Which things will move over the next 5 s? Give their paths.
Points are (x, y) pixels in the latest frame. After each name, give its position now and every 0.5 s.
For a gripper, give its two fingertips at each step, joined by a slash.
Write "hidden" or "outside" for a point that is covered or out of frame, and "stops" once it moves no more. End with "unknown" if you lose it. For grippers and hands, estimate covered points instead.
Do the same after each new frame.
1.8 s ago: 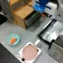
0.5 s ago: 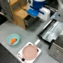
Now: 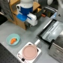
gripper: (24, 21)/(30, 26) (17, 24)/(23, 29) (13, 29)/(18, 34) (10, 31)/(16, 36) (11, 31)/(16, 36) (13, 35)/(18, 40) (13, 38)/(19, 42) (13, 35)/(18, 40) (13, 33)/(19, 38) (13, 33)/(19, 38) (13, 35)/(19, 39)

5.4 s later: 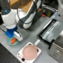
orange toy carrot: (14, 41) (13, 40) (13, 40) (13, 40) (13, 40) (13, 41) (15, 41) (16, 40) (16, 40) (14, 40) (13, 40)
turquoise bowl: (13, 40) (13, 40) (13, 40) (13, 40) (13, 40) (13, 40) (14, 40) (15, 40) stops
gripper: (13, 35)/(18, 40) (13, 35)/(17, 39) (12, 35)/(17, 39) (11, 36)/(16, 41) (11, 37)/(16, 42) (12, 38)/(17, 42) (15, 39)/(18, 42) (17, 39)/(19, 41) (16, 40)/(18, 42) (15, 39)/(17, 41) (15, 38)/(17, 40)

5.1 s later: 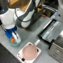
orange toy carrot: (13, 39) (17, 43) (21, 46) (25, 49) (27, 51) (27, 51) (28, 52) (28, 52) (28, 52) (28, 52) (28, 51)
gripper: (15, 38)/(17, 40) (18, 41)/(20, 43) (22, 44)/(24, 46) (26, 46)/(28, 49) (28, 47)/(31, 50) (28, 48)/(31, 50) (28, 49)/(31, 52) (28, 48)/(33, 54) (27, 47)/(33, 54) (27, 46)/(33, 52) (24, 41)/(30, 47)

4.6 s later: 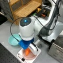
turquoise bowl: (15, 40) (15, 40) (15, 40) (15, 40) (15, 40) (15, 40) (15, 40) (15, 40) (15, 40) (15, 40) (17, 40)
gripper: (27, 45)/(33, 52) (23, 41)/(29, 46) (18, 36)/(24, 40) (13, 35)/(20, 38) (10, 37)/(17, 40) (9, 37)/(16, 39) (7, 35)/(14, 37) (10, 37)/(16, 39) (11, 38)/(17, 40) (12, 38)/(18, 39) (13, 39)/(17, 39)

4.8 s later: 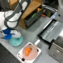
turquoise bowl: (16, 40) (18, 40) (19, 40) (19, 38) (19, 37) (20, 38) (20, 38) (23, 37) (27, 36) (34, 35) (42, 33)
gripper: (13, 39)/(18, 39) (13, 39)/(15, 39) (15, 40)/(15, 40) (15, 38)/(15, 38) (15, 37)/(16, 37) (15, 36)/(15, 36) (17, 37)/(17, 37) (18, 36)/(18, 36) (23, 35)/(23, 35) (34, 32)/(34, 32) (38, 30)/(38, 30)

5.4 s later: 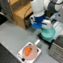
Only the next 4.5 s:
turquoise bowl: (48, 32) (52, 31) (55, 31) (57, 30) (57, 30) (55, 29) stops
gripper: (43, 29)/(43, 29) (48, 27)/(48, 27) (49, 27)/(50, 27) (52, 27)/(52, 27) (51, 26)/(53, 27) (49, 26)/(55, 27) (48, 25)/(56, 28) stops

